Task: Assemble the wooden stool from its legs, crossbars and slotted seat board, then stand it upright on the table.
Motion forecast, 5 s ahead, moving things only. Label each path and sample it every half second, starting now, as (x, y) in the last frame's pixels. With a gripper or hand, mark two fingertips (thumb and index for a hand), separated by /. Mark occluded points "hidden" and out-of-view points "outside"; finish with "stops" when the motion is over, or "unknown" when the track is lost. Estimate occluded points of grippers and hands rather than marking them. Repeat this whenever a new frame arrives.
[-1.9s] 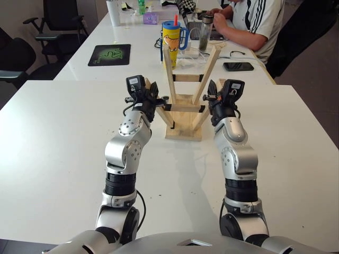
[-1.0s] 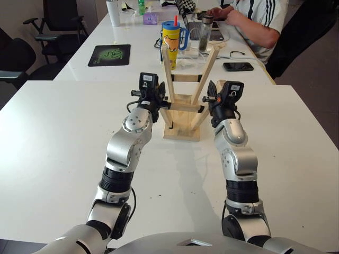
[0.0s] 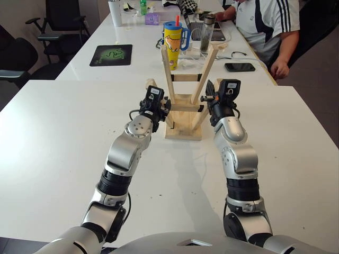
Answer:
left gripper: (158, 96)/(169, 99) (159, 97)/(169, 101) (159, 97)/(170, 101) (158, 95)/(171, 98) (153, 83)/(165, 83) (147, 20)/(155, 17) (149, 43)/(156, 40) (148, 55)/(153, 53) (116, 12)/(121, 11) (107, 7)/(112, 5) (146, 56)/(150, 55)
right gripper: (209, 80)/(220, 80) (208, 80)/(219, 81) (207, 81)/(218, 81) (207, 81)/(218, 81) (207, 81)/(218, 81) (201, 81)/(213, 81) (206, 82)/(218, 82) (207, 82)/(220, 82) (204, 82)/(216, 82) (203, 81)/(216, 81) (209, 82)/(221, 83)
hand on the right: (273, 70)/(275, 77) (242, 27)/(238, 28) (214, 17)/(211, 17) (216, 17)/(212, 18) (216, 17)/(212, 18) (213, 17)/(210, 19) (217, 18)/(214, 20) (219, 19)/(216, 20) (216, 16)/(213, 18) stops

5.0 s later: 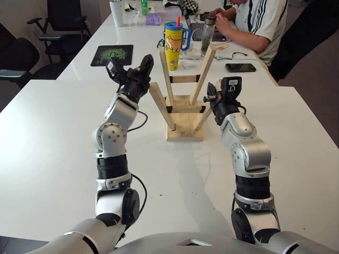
left gripper: (146, 56)/(150, 55) (153, 55)/(157, 53) (153, 50)/(158, 48) (152, 48)/(156, 47) (147, 47)/(151, 45) (135, 0)/(142, 0) outside (149, 60)/(164, 58) (150, 60)/(165, 58) (145, 58)/(160, 55) (133, 54)/(147, 51)
right gripper: (209, 82)/(221, 83) (211, 84)/(224, 84) (209, 80)/(223, 80) (224, 40)/(240, 41) (241, 6)/(259, 9) (254, 0)/(275, 0) outside (209, 56)/(223, 52) (208, 54)/(221, 51) (204, 55)/(218, 53) (203, 68)/(215, 64)

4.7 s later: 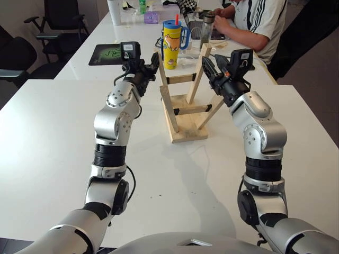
wooden stool: (186, 102) (182, 103) (173, 110) (163, 121) (163, 126) (165, 133) (166, 133) (168, 132) (173, 126) (174, 114) (173, 108)
left gripper: (142, 56)/(156, 52) (127, 53)/(141, 50) (102, 51)/(117, 49) (82, 55)/(98, 53) (91, 63)/(106, 61) (93, 79)/(108, 77) (99, 119)/(109, 118) (119, 152)/(123, 151) (132, 151)/(136, 150) (137, 133)/(140, 132) (135, 127)/(139, 126)
right gripper: (202, 57)/(216, 55) (203, 75)/(215, 71) (202, 52)/(217, 49) (203, 34)/(220, 31) (204, 99)/(211, 90) (206, 112)/(213, 105) (220, 117)/(227, 115) (213, 146)/(216, 145) (206, 150)/(208, 148) (205, 137)/(207, 135) (204, 124)/(207, 122)

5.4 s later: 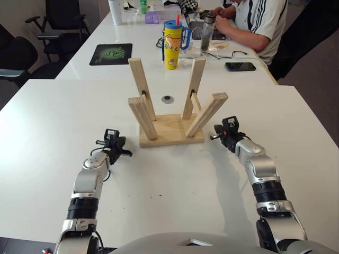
wooden stool: (173, 108) (173, 108) (173, 107) (171, 103) (171, 102) (171, 102) (173, 95) (175, 86) (211, 85) stops
left gripper: (121, 138)/(125, 137) (134, 142)/(138, 141) (135, 140)/(139, 140) (132, 119)/(136, 118) (133, 122)/(136, 121) (135, 127)/(138, 126) (132, 103)/(135, 102) (127, 73)/(131, 72) (158, 76)/(161, 76) (142, 86)/(145, 86) (124, 120)/(127, 119)
right gripper: (214, 126)/(217, 125) (204, 137)/(207, 135) (204, 137)/(207, 135) (208, 117)/(211, 115) (206, 117)/(208, 115) (203, 121)/(206, 120) (209, 98)/(212, 96) (218, 67)/(221, 65) (192, 50)/(196, 47) (216, 34)/(220, 32) (230, 123)/(233, 122)

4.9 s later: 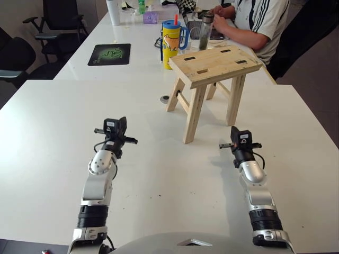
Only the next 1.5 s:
left gripper: (122, 117)/(126, 116) (128, 123)/(131, 122) (130, 120)/(133, 119) (132, 118)/(135, 117)
right gripper: (231, 126)/(235, 126) (223, 117)/(226, 117) (222, 119)/(225, 118) (229, 118)/(232, 117)

